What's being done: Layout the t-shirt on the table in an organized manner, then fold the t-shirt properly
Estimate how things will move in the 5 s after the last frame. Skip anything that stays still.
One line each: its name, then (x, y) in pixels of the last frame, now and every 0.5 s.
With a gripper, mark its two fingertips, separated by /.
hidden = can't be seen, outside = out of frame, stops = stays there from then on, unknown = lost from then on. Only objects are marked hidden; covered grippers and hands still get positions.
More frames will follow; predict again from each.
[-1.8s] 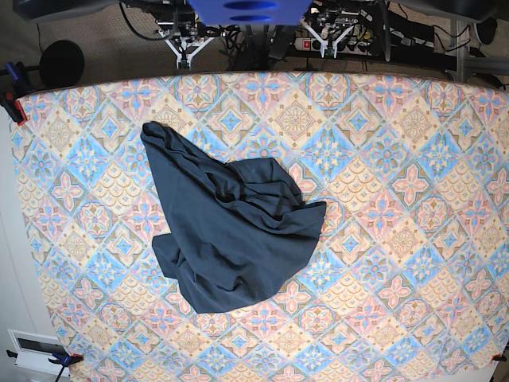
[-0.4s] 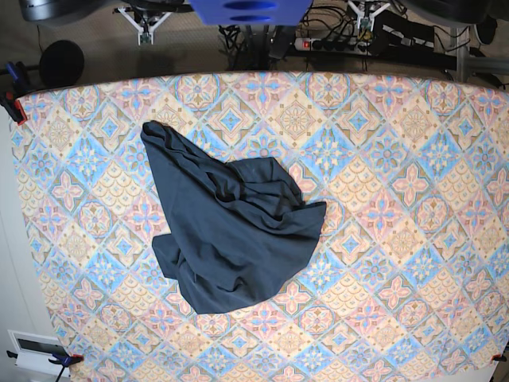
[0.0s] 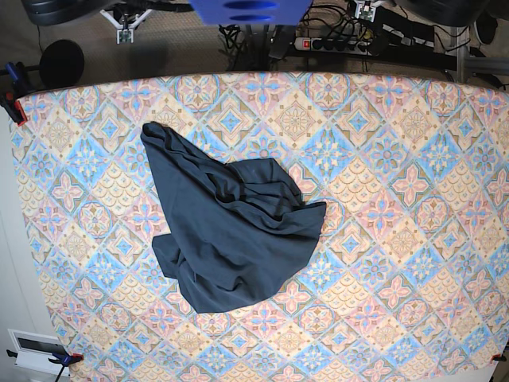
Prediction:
dark blue t-shirt: (229, 223) (229, 223) (229, 223) (229, 223) (229, 223) (248, 214) (321, 200) (368, 193) (372, 192) (372, 192) (362, 194)
robot's left gripper: (359, 9)/(359, 9) (356, 50)/(356, 50) (311, 114)/(311, 114) (283, 188)/(261, 183) (255, 211)/(234, 209) (289, 213)/(288, 213) (449, 196)/(448, 197) (485, 157)/(474, 171) (466, 126)/(454, 144) (456, 118)/(443, 135) (456, 117)/(443, 134)
robot's right gripper: (133, 20)/(133, 20) (106, 59)/(106, 59) (107, 77)/(106, 77) (116, 86)/(115, 86) (117, 85)/(117, 85) (116, 95)/(116, 95) (163, 123)/(163, 123) (217, 146)/(216, 147) (278, 158)/(261, 168) (302, 174)/(286, 184) (306, 178)/(291, 187)

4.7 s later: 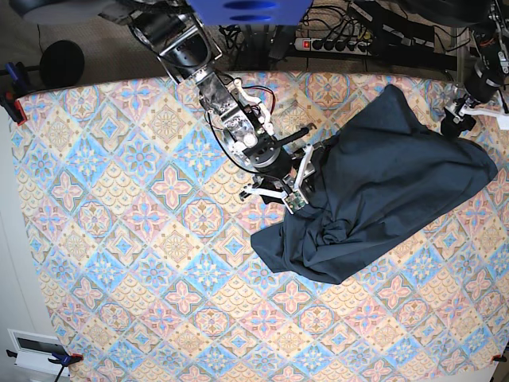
dark blue t-shirt: (372, 192) (356, 195) (340, 199) (319, 201) (291, 202) (262, 204) (262, 204) (262, 204) (254, 210) (294, 197) (294, 197)
robot's left gripper: (456, 116)/(443, 133) (456, 117)/(443, 134) (456, 123)/(443, 139) (451, 132)/(438, 148) (426, 146)/(410, 158) (401, 170)/(384, 180) (376, 162)/(357, 171) (364, 171)/(364, 171) (396, 182)/(395, 183) (440, 154)/(440, 155) (435, 152)/(435, 152)
robot's right gripper: (306, 183)/(290, 193) (303, 195)/(288, 204) (235, 243)/(234, 243) (110, 237)/(109, 237) (102, 224)/(88, 221) (104, 209)/(89, 206) (105, 203)/(90, 201) (105, 204)/(90, 201) (117, 204)/(102, 203) (177, 201)/(161, 204) (237, 175)/(222, 183)

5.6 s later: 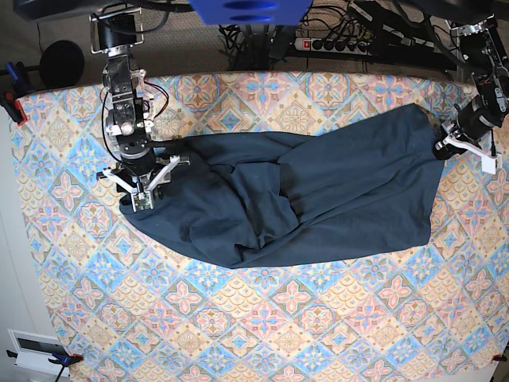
dark blue t-shirt: (294, 197) (294, 197) (294, 197) (294, 197) (294, 197) (292, 201) (285, 212) (272, 208) (260, 204) (253, 201) (253, 201)
robot's left gripper: (435, 152)/(435, 152) (435, 152)/(435, 152) (435, 152)/(435, 152) (435, 152)/(435, 152) (435, 152)/(435, 152) (436, 154)/(436, 154) (450, 202)/(450, 202) (458, 201)/(456, 202) (453, 151)/(437, 166) (412, 164)/(399, 179) (391, 173)/(375, 188)
robot's right gripper: (162, 188)/(147, 191) (186, 190)/(169, 188) (181, 179)/(162, 175) (191, 172)/(172, 171) (192, 176)/(182, 177) (179, 206)/(178, 206) (111, 238)/(110, 238) (62, 245)/(61, 245) (72, 230)/(71, 230) (76, 228)/(75, 228) (80, 227)/(79, 227)

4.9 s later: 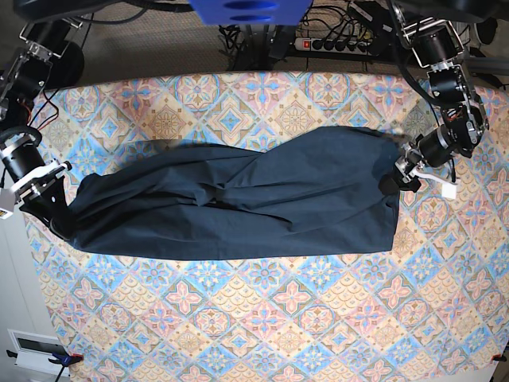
dark blue t-shirt: (253, 201) (253, 201) (253, 201) (253, 201) (253, 201) (253, 201) (253, 201) (264, 205) (266, 203) (279, 177) (256, 201)
robot's left gripper: (395, 171)/(380, 186) (384, 177)/(367, 192) (417, 166)/(401, 183) (390, 176)/(373, 190) (404, 184)/(401, 187) (409, 172)/(394, 190) (386, 182)/(380, 187) (426, 202)/(426, 203) (487, 215)/(487, 216) (475, 195)/(475, 196) (420, 285)/(419, 286)
robot's right gripper: (77, 228)/(77, 228) (79, 227)/(79, 227) (79, 227)/(79, 227) (79, 228)/(79, 228) (79, 227)/(79, 228) (80, 227)/(79, 228) (80, 227)/(79, 228) (77, 231)/(77, 231) (61, 223)/(60, 223) (84, 200)/(83, 200) (98, 286)/(97, 286)

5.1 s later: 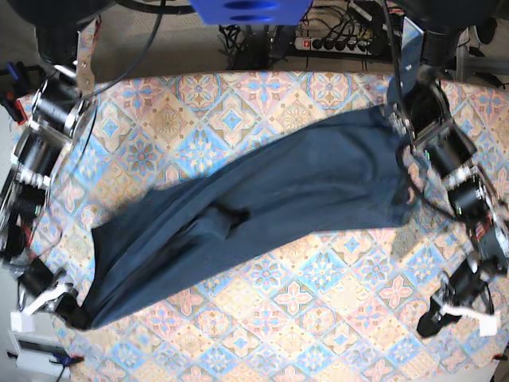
dark blue t-shirt: (250, 208) (201, 245) (195, 247) (195, 247) (201, 252) (241, 293) (209, 334) (242, 271) (256, 226) (257, 214) (257, 214)
robot's left gripper: (420, 316)/(419, 316) (405, 303)/(404, 304) (277, 227)/(263, 238) (265, 208)/(251, 221) (248, 258)/(248, 258) outside outside (425, 255)/(425, 255) (442, 164)/(442, 164) (448, 173)/(440, 178) (440, 224)/(424, 236)
robot's right gripper: (93, 308)/(93, 308) (64, 357)/(64, 357) (76, 325)/(75, 325) (78, 322)/(78, 322) (70, 325)/(70, 325) (67, 326)/(67, 326) (31, 373)/(31, 373) (83, 238)/(82, 238) (97, 168)/(97, 168) (72, 142)/(65, 144) (116, 156)/(109, 160)

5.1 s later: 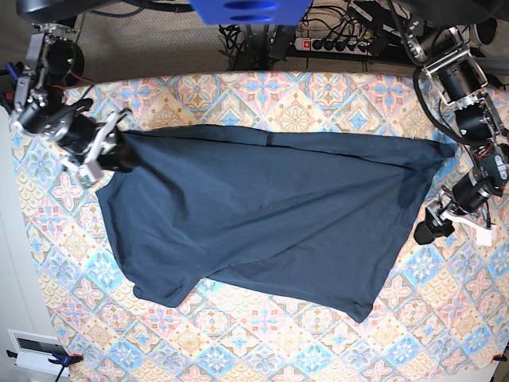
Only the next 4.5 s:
robot's left gripper: (433, 223)/(417, 235) (415, 217)/(397, 227) (415, 211)/(397, 222) (414, 204)/(396, 214) (413, 202)/(395, 212) (414, 202)/(396, 213) (413, 202)/(395, 212) (410, 206)/(394, 216) (409, 198)/(393, 209) (409, 195)/(392, 206)
robot's right gripper: (137, 154)/(131, 158) (207, 107)/(202, 114) (226, 102)/(223, 111) (228, 132)/(225, 144) (236, 126)/(233, 138) (231, 122)/(228, 134) (232, 122)/(228, 133) (234, 127)/(234, 127) (223, 101)/(223, 101) (207, 104)/(206, 108)

